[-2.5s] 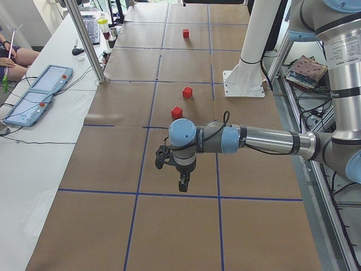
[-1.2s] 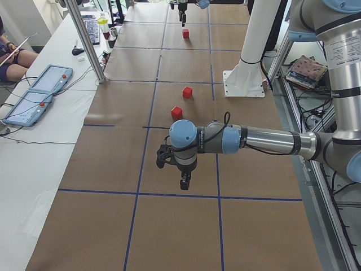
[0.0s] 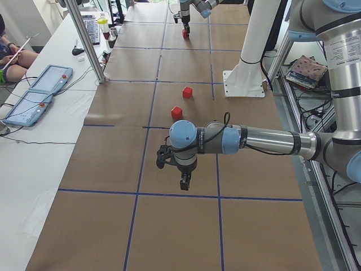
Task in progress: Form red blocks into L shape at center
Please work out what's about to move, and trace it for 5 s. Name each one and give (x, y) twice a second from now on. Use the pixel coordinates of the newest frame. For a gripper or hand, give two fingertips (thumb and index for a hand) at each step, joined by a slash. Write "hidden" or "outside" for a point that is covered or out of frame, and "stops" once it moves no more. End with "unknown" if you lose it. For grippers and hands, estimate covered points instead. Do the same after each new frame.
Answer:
red block: (186, 34) (181, 35) (177, 41) (178, 56) (181, 69) (183, 79) stops
robot's left gripper: (187, 186)/(190, 167) (187, 186)/(190, 167) (187, 186)/(190, 167) (187, 186)/(190, 167) (187, 187)/(190, 167) (187, 187)/(190, 167) (187, 187)/(190, 167) (187, 186)/(190, 167) (183, 183)/(187, 164) (167, 169)/(174, 150) (158, 149)/(165, 132)
robot's right gripper: (188, 38)/(186, 34) (185, 38)/(184, 35) (178, 45)/(178, 42) (179, 62)/(180, 58) (184, 78)/(185, 74) (184, 85)/(185, 80) (184, 86)/(185, 80) (177, 78)/(179, 71) (162, 53)/(164, 47) (156, 26)/(155, 21) (169, 8)/(166, 4)

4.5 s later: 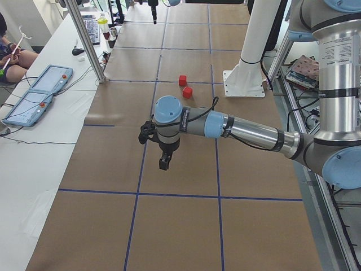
red block: (187, 93) hidden hidden (187, 93) (187, 93) (187, 92) (187, 92) (187, 91) (182, 87) (176, 82) (173, 79)
robot's left gripper: (166, 168)/(173, 149) (159, 148)/(165, 131) (164, 115)/(171, 102) (176, 96)/(181, 86) (180, 95)/(184, 85) (185, 95)/(188, 86) (186, 96)/(189, 87) (186, 95)/(188, 89) (174, 92)/(176, 87) (168, 87)/(168, 81) (174, 83)/(175, 78)
robot's right gripper: (156, 25)/(155, 20) (170, 8)/(167, 3) (183, 3)/outside stops

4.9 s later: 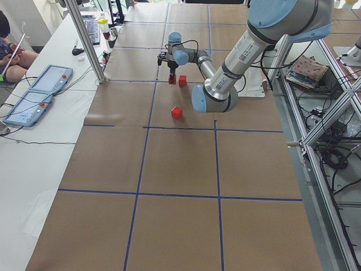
robot's left gripper: (172, 83)/(172, 78) (177, 83)/(177, 78) (177, 83)/(178, 78) (177, 84)/(178, 79) (177, 84)/(178, 79) (177, 84)/(178, 79) (177, 84)/(178, 77) (173, 82)/(174, 73) (165, 94)/(169, 85) (166, 106)/(174, 97) (167, 113)/(175, 104)

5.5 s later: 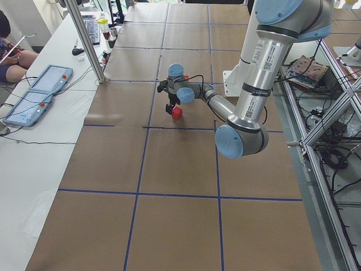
red block: (177, 113) (178, 111) (179, 106) (178, 92) (176, 89) (175, 87) (174, 84) (175, 85) stops
hand on the left: (12, 56)/(17, 59) (13, 55)/(17, 58) (12, 54)/(15, 57) (10, 54)/(12, 57) (9, 55)/(12, 58) (9, 56)/(12, 59) (8, 58)/(11, 60) (17, 57)/(20, 60) (26, 57)/(29, 60) (32, 57)/(35, 60) (32, 57)/(35, 59)
hand on the right: (15, 49)/(19, 52) (16, 48)/(20, 52) (16, 48)/(20, 52) (15, 48)/(19, 52) (16, 49)/(20, 53) (17, 49)/(20, 53) (17, 50)/(21, 54) (25, 50)/(28, 54) (32, 51)/(35, 53) (37, 51)/(41, 53) (37, 52)/(40, 53)
robot's left gripper: (171, 114)/(178, 105) (176, 116)/(182, 107) (175, 109)/(179, 103) (177, 97)/(176, 91) (180, 92)/(174, 88) (179, 88)/(171, 87) (178, 87)/(170, 86) (180, 88)/(173, 87) stops

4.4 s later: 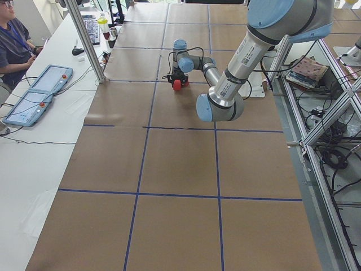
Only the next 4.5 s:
hand on the left: (32, 57)/(35, 60) (32, 57)/(35, 59) (32, 56)/(36, 59) (32, 58)/(34, 61) (31, 59)/(32, 63) (46, 58)/(48, 59) (61, 56)/(64, 55) (75, 55)/(80, 50) stops
robot's left gripper: (181, 88)/(173, 87) (181, 87)/(174, 87) (181, 87)/(174, 87) (184, 86)/(171, 85) (186, 80)/(174, 78) (188, 88)/(178, 80) (178, 112)/(176, 100) (161, 149)/(166, 134) (167, 187)/(173, 168) (172, 186)/(177, 166)

